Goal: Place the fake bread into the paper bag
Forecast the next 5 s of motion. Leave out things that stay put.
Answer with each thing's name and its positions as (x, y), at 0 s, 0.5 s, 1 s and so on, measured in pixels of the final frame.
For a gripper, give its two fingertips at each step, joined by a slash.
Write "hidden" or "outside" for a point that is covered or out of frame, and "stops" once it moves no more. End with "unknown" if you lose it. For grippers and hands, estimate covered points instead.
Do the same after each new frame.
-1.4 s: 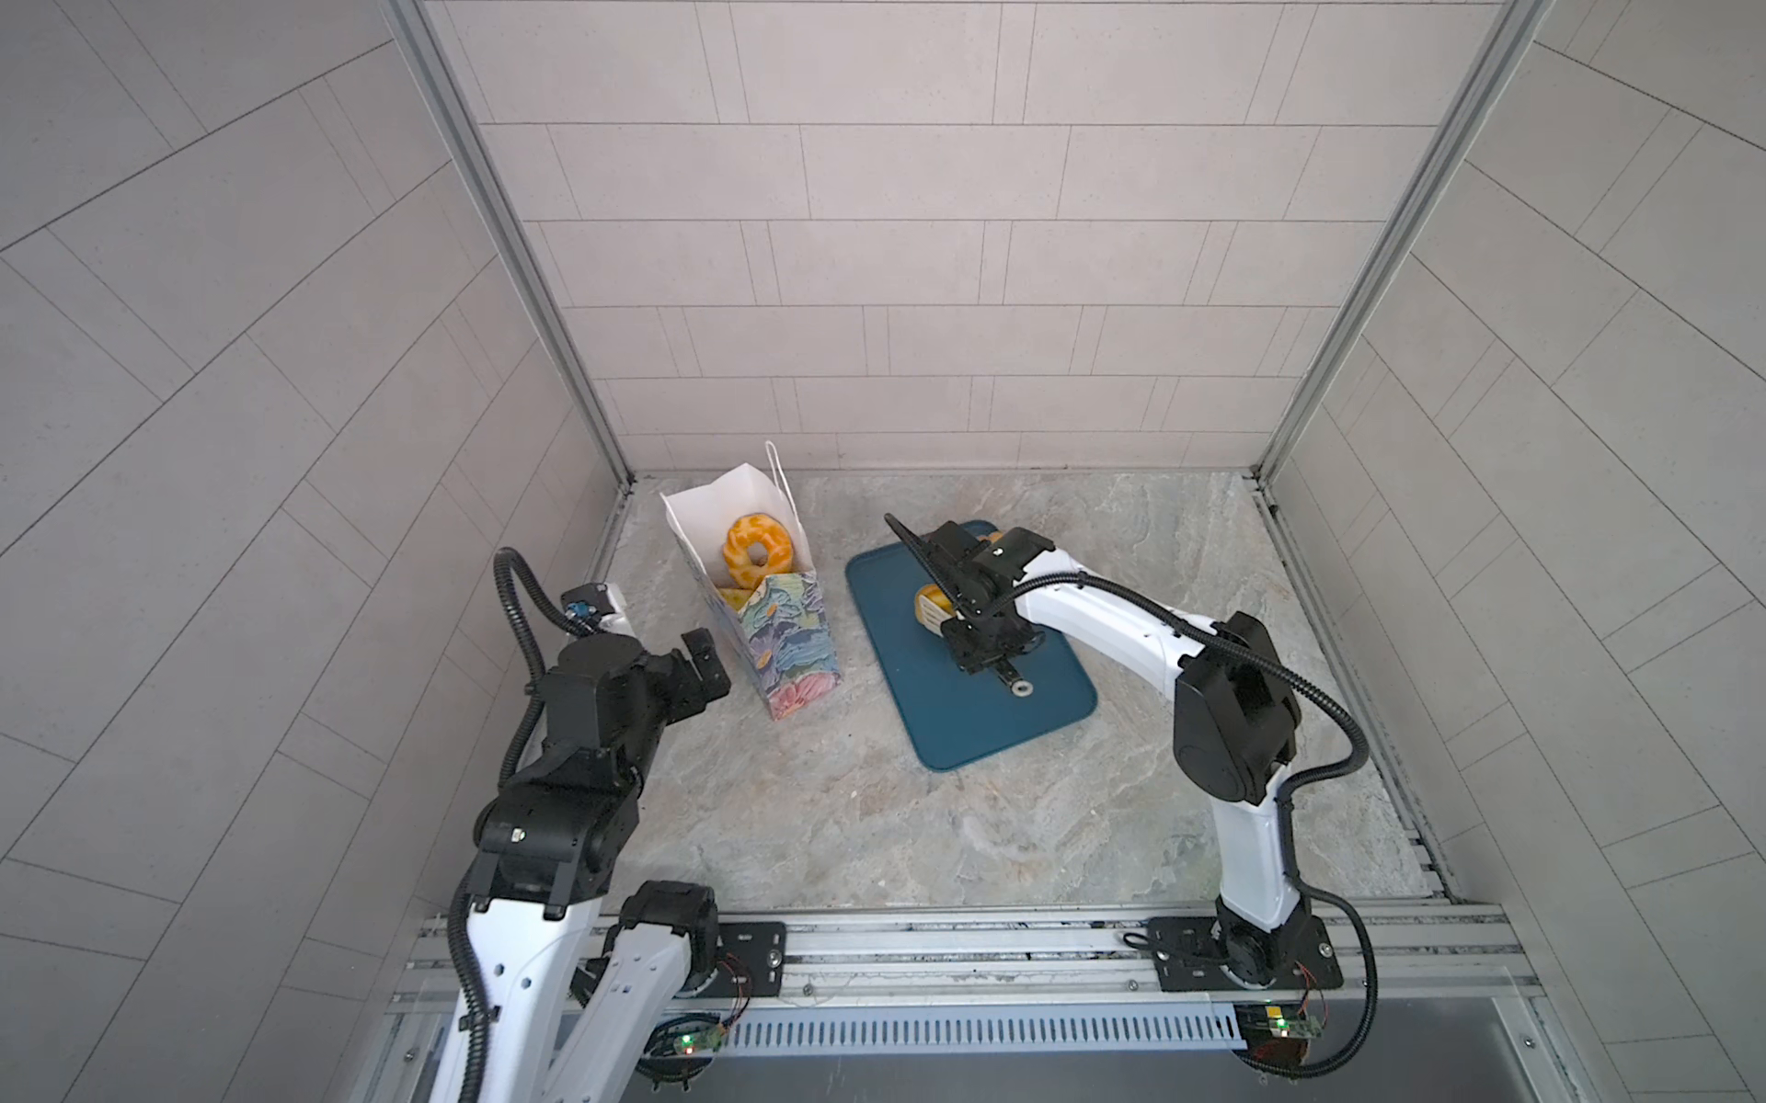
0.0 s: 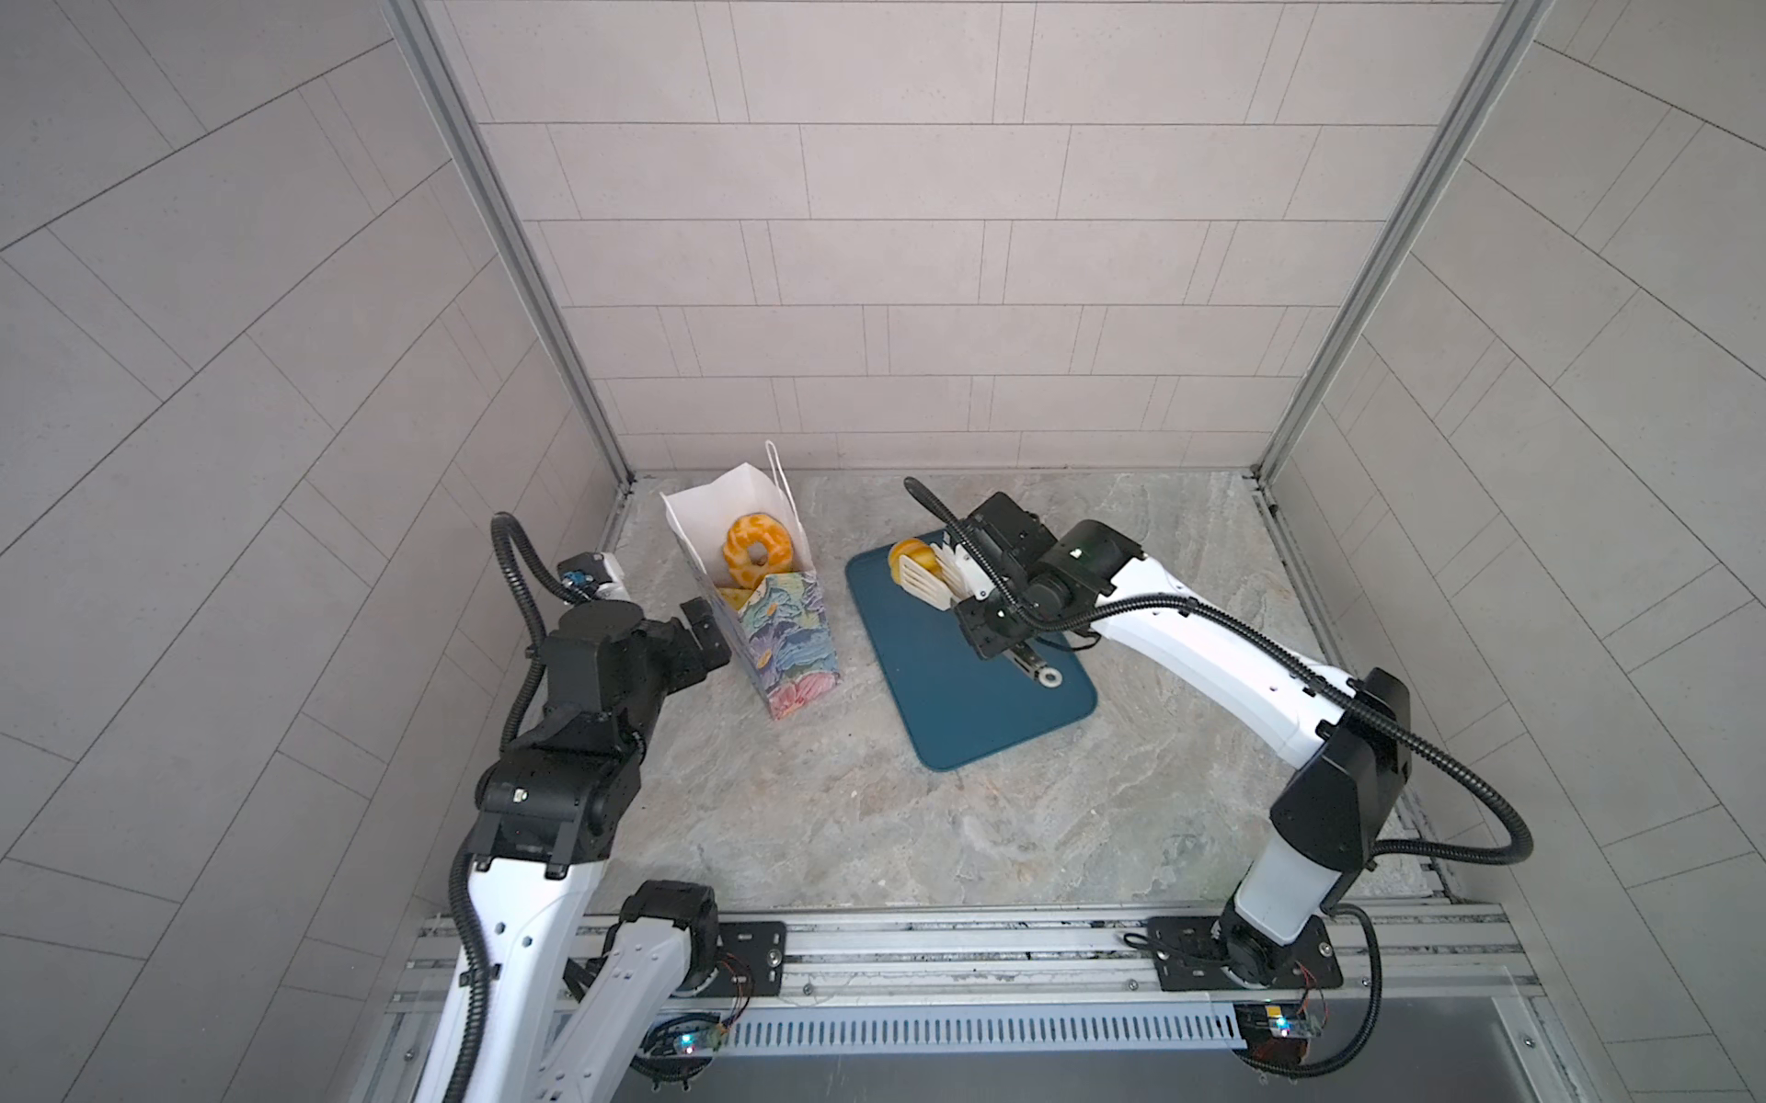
white-tipped metal tongs: (974, 618) (927, 604) (881, 590) (845, 579) (825, 571) (822, 565) (890, 571) (958, 576) (1057, 587) (1035, 582) (1029, 596)
small yellow bread: (913, 563) (852, 542) (790, 522) (750, 512) (742, 518) (748, 571) (741, 585) (734, 598) stops
right gripper: (988, 642)/(1004, 626) (946, 631)/(963, 614) (905, 619)/(922, 603) (872, 608)/(888, 592) (850, 598)/(866, 582) (842, 598)/(866, 571) (906, 604)/(931, 576) (971, 609)/(996, 582) (1060, 612)/(1087, 590) (1038, 598)/(1062, 576) (1030, 610)/(1054, 590)

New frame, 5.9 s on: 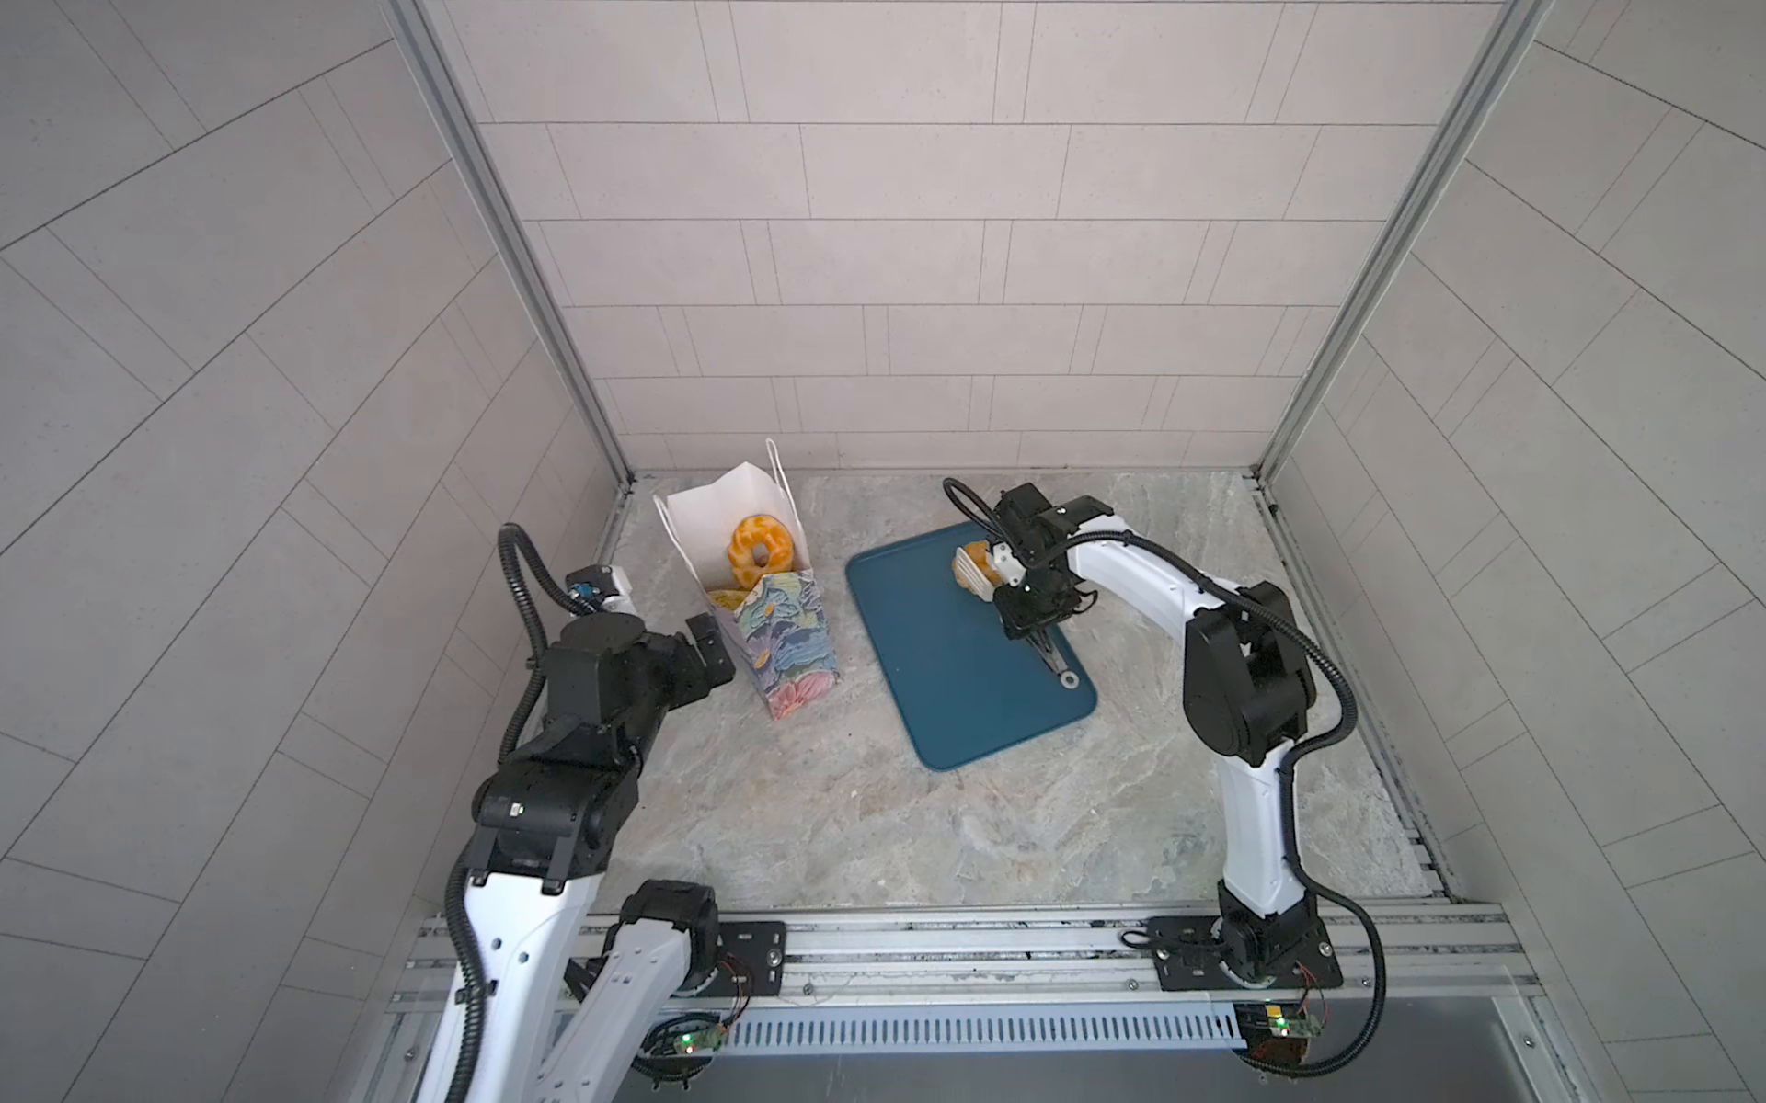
round golden bun: (982, 565) (976, 574) (976, 579) (977, 580) (973, 577) (966, 573) (961, 572) (959, 573) (960, 582) (963, 589) (944, 568)

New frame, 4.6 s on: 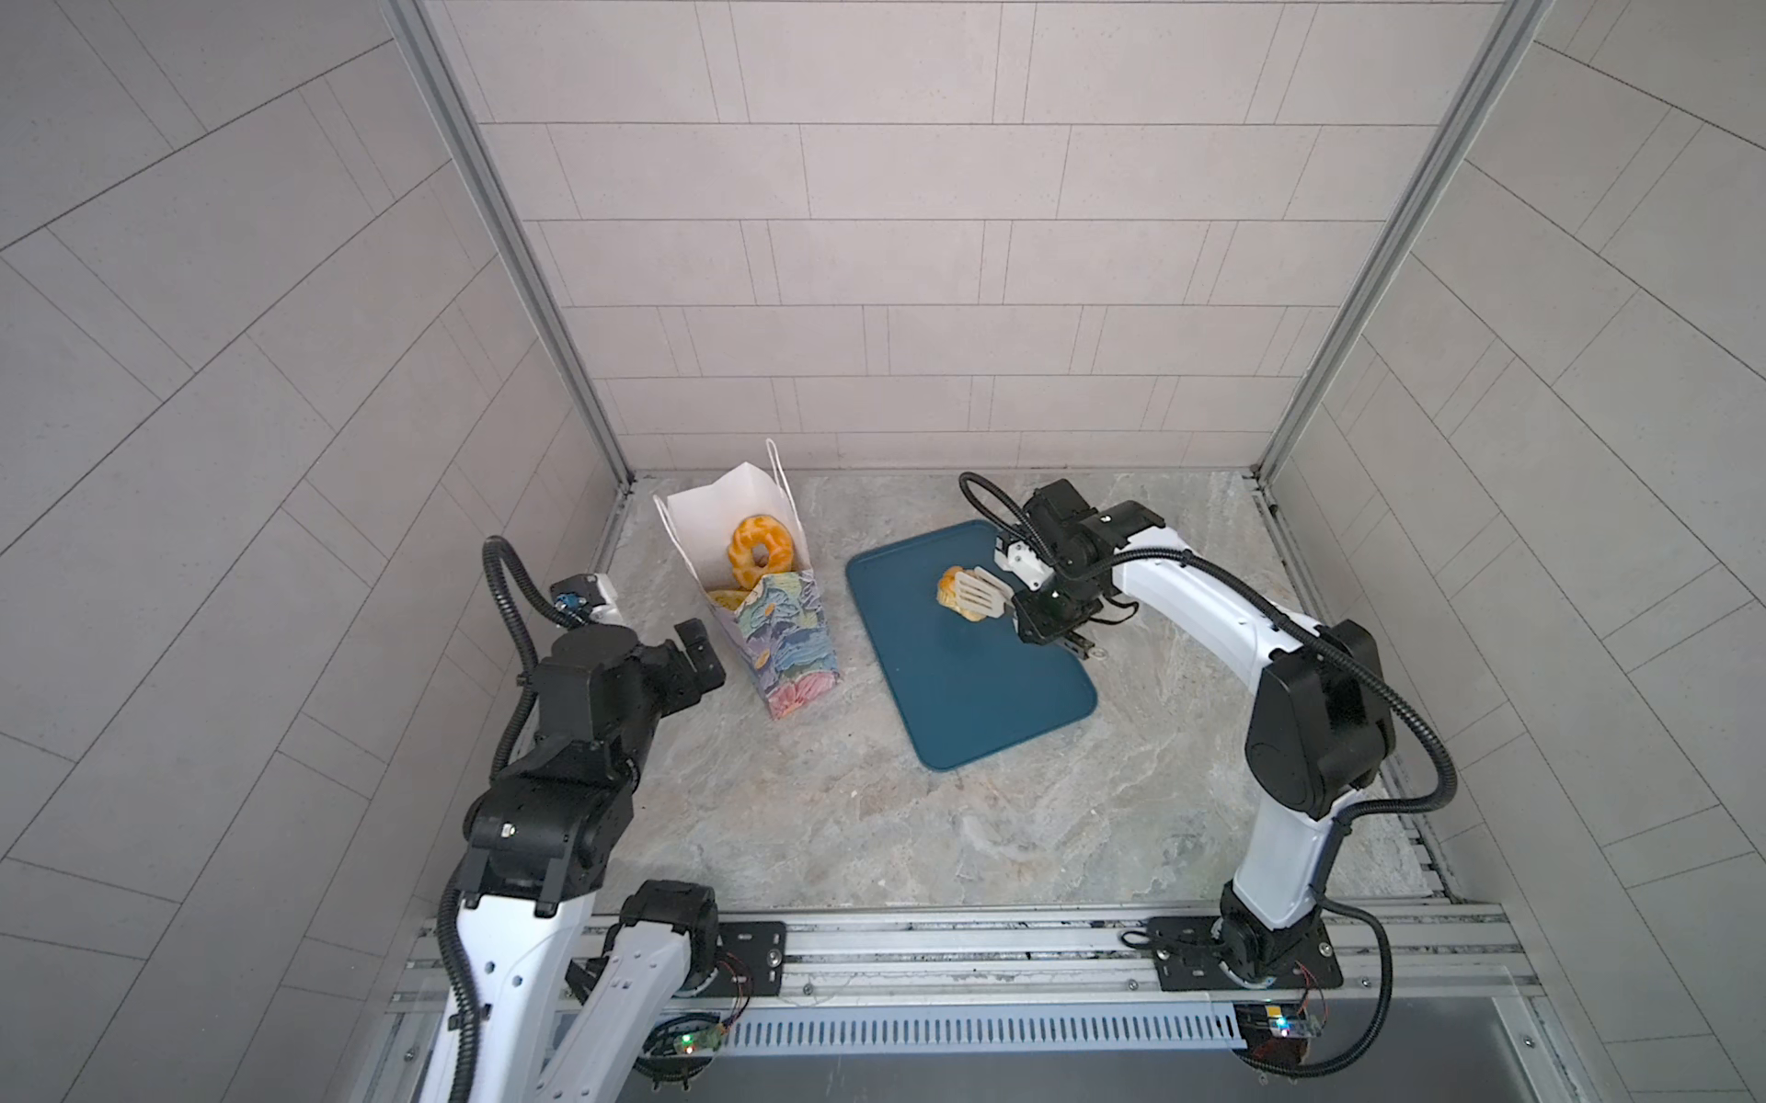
white-tipped metal tongs: (1018, 612) (1004, 596) (967, 573) (907, 557) (861, 557) (833, 558) (833, 561) (833, 563) (842, 556) (926, 549) (1028, 568)
round golden bun: (963, 590) (933, 560) (872, 520) (798, 495) (760, 504) (740, 511) (747, 514) (753, 516) (731, 576) stops
right gripper: (1029, 631)/(1043, 615) (1018, 617)/(1032, 600) (986, 599)/(1000, 582) (935, 587)/(949, 571) (890, 586)/(904, 569) (863, 585)/(877, 568) (862, 585)/(876, 568) (861, 585)/(875, 568) (865, 587)/(885, 559) (941, 583)/(966, 556) (1031, 597)/(1061, 575)

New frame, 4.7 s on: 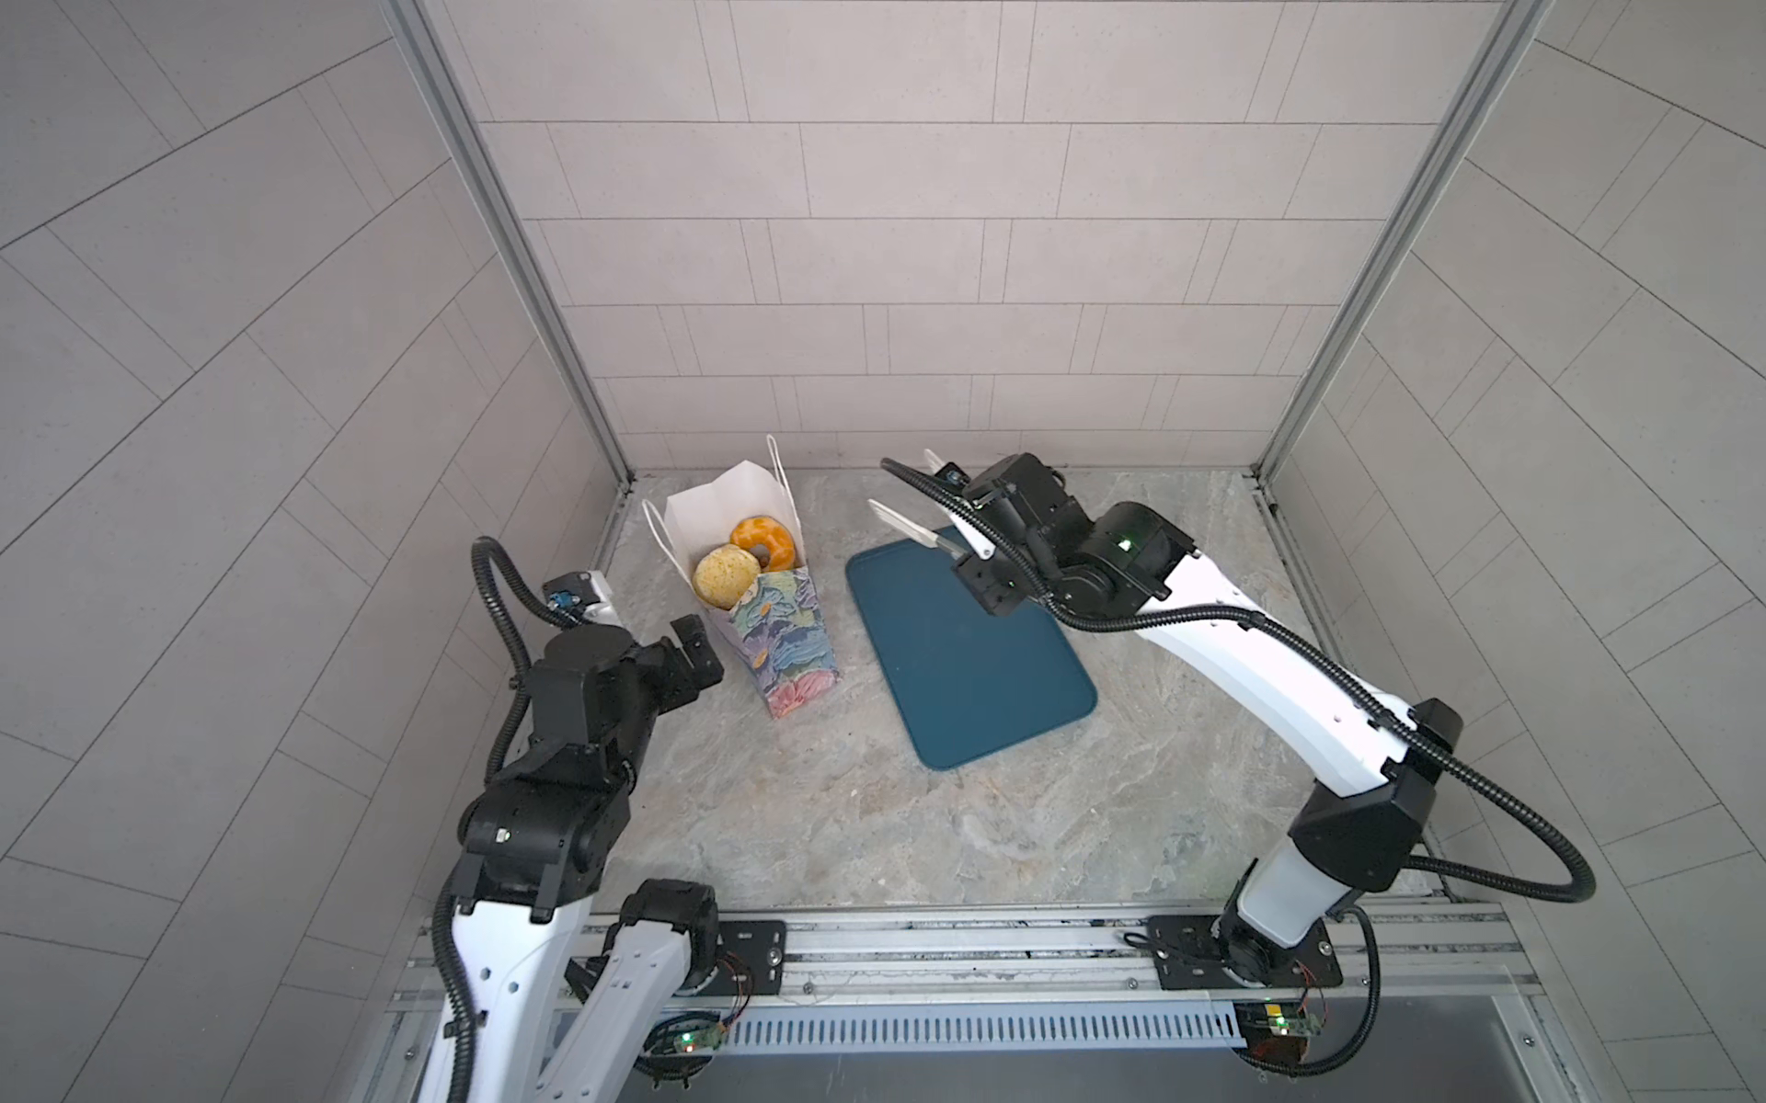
colorful paper bag: (756, 590) (756, 590) (756, 590) (756, 590) (756, 590) (756, 590) (756, 590) (763, 586) (781, 576) stops
white-tipped metal tongs: (966, 546) (1083, 587) (1138, 611) (1123, 617) (1111, 626) stops
round golden bun: (726, 576) (726, 576) (726, 576) (726, 576) (726, 576) (726, 576) (726, 576) (735, 573) (756, 565) stops
left gripper: (717, 640)/(728, 631) (712, 642)/(728, 633) (703, 645)/(725, 639) (687, 651)/(716, 652) (664, 668)/(703, 670) (659, 673)/(708, 673) (674, 660)/(729, 661) (689, 644)/(745, 648) (701, 628)/(756, 633) (699, 616)/(754, 621) (698, 609)/(753, 615)
right gripper: (977, 582)/(1004, 554) (1079, 611)/(1111, 594) (1127, 629)/(1159, 619) (1112, 636)/(1143, 629) (1100, 640)/(1140, 634) (1116, 633)/(1167, 628) (1142, 625)/(1197, 620) stops

